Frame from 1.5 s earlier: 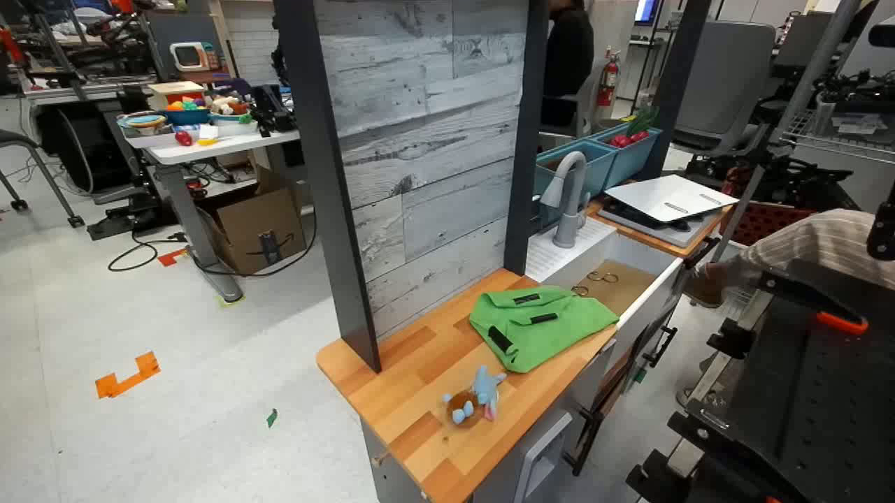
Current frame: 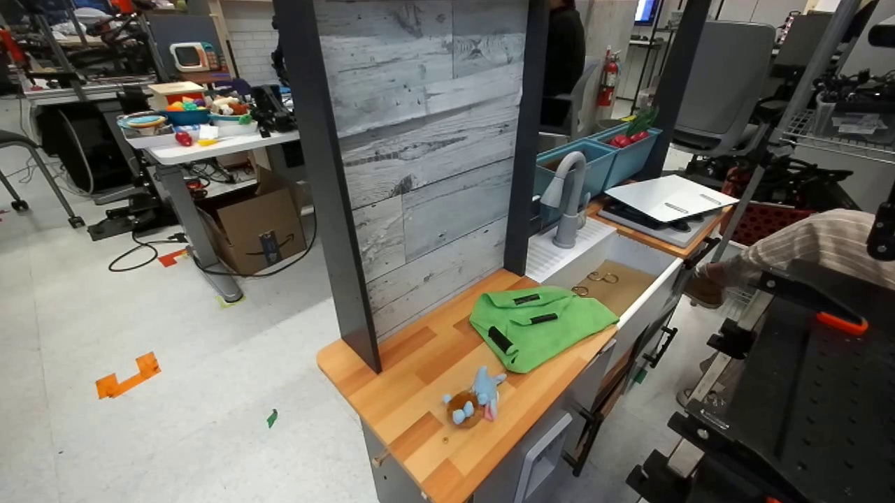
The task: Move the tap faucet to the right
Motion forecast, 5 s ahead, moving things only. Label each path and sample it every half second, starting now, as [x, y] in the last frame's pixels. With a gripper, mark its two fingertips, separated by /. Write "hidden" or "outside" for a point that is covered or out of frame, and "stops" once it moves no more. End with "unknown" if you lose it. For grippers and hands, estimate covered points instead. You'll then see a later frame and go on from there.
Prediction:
gripper: outside [711, 81]/[630, 72] [704, 129]/[635, 112] [691, 143]/[634, 123] [659, 152]/[611, 130] [616, 163]/[573, 141] [595, 179]/[558, 159] [578, 180]/[563, 172] [579, 179]/[568, 174] [593, 180]/[582, 178] [605, 180]/[593, 179]

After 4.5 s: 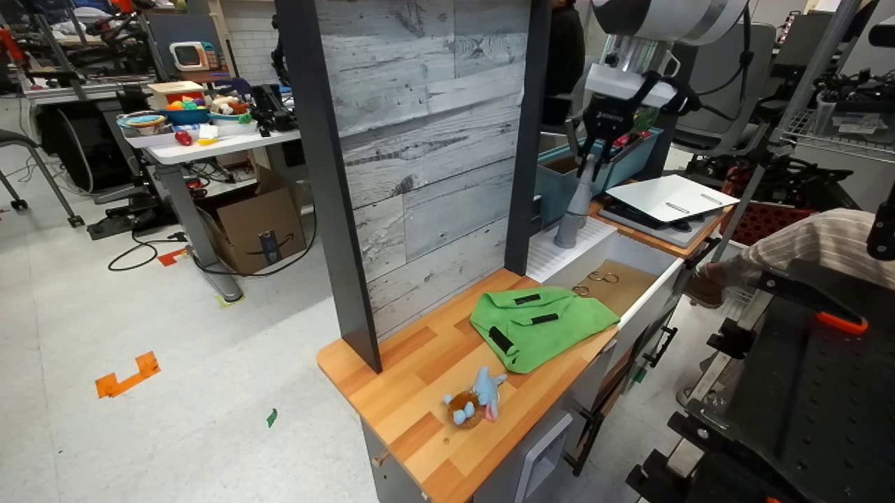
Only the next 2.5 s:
gripper: [592, 180]/[581, 178] [604, 180]/[593, 179] [607, 179]/[595, 179] [628, 178]/[600, 179] [667, 172]/[619, 183] [734, 165]/[689, 186]

